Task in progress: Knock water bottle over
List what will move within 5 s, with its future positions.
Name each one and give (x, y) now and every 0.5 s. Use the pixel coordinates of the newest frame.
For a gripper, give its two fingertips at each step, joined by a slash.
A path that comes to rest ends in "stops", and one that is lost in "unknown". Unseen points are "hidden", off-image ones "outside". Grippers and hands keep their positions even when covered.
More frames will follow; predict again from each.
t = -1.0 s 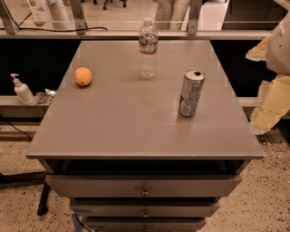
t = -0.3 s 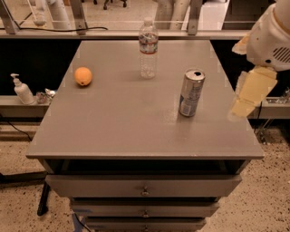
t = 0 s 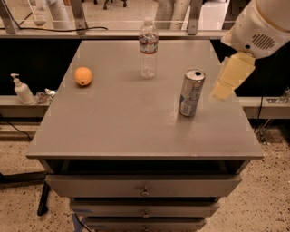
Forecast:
clear plastic water bottle: (148, 49) (148, 49) (148, 49) (148, 49) (148, 49) (146, 50) (140, 52) (123, 69) (123, 68) (124, 71) (124, 71)
orange fruit: (83, 76) (83, 76) (83, 76) (83, 76) (83, 76) (83, 76) (83, 76) (65, 77) (53, 82) hidden hidden
robot gripper with yellow fingers: (214, 99)/(222, 40) (186, 76)/(207, 25) (165, 62)/(192, 21) (152, 56)/(180, 23) (139, 50)/(166, 24) (127, 44)/(152, 24) (118, 44)/(145, 26) (120, 49)/(145, 31) (122, 51)/(146, 33) (128, 53)/(151, 32) (136, 53)/(158, 30)

